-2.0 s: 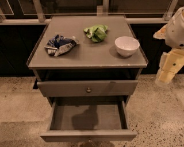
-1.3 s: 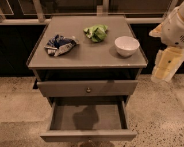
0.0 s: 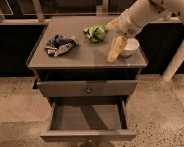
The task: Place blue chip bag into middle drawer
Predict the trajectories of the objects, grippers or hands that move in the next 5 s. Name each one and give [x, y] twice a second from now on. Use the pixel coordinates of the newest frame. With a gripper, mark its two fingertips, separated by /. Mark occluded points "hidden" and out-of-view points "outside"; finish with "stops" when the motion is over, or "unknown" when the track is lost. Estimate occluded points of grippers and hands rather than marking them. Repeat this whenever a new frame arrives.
blue chip bag: [61, 45] [61, 45] [61, 45] [61, 45] [61, 45] [59, 44] [57, 44] [56, 45] [57, 46] [60, 44] [64, 42]
robot gripper with yellow fingers: [110, 60]/[106, 26] [105, 60]/[102, 25] [91, 57]/[88, 24] [79, 55]/[74, 24] [69, 54]/[64, 26] [65, 50]/[62, 32] [62, 44]/[61, 36] [63, 43]/[62, 37] [64, 42]/[64, 37] [66, 39]/[67, 33] [69, 36]/[71, 30]

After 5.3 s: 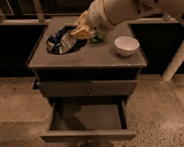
blue chip bag: [66, 40] [68, 41] [76, 46] [91, 62] [97, 74] [98, 82] [99, 99] [98, 108] [97, 111] [100, 112] [101, 113]
robot gripper with yellow fingers: [71, 34]/[73, 27] [72, 35]/[74, 28] [80, 41]/[84, 33] [97, 59]/[100, 53] [103, 72]/[107, 67] [104, 81]/[108, 76] [106, 99]/[109, 95] [105, 108]/[109, 104] [104, 111]/[108, 108] [106, 112]/[110, 109] [107, 113]/[111, 111]

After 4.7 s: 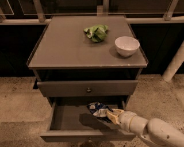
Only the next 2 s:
blue chip bag: [101, 112] [101, 114] [102, 115] [102, 118] [103, 121]
robot gripper with yellow fingers: [107, 113]/[110, 109] [107, 114]/[111, 111] [107, 116]/[111, 113] [105, 117]/[111, 113] [102, 118]/[112, 112]

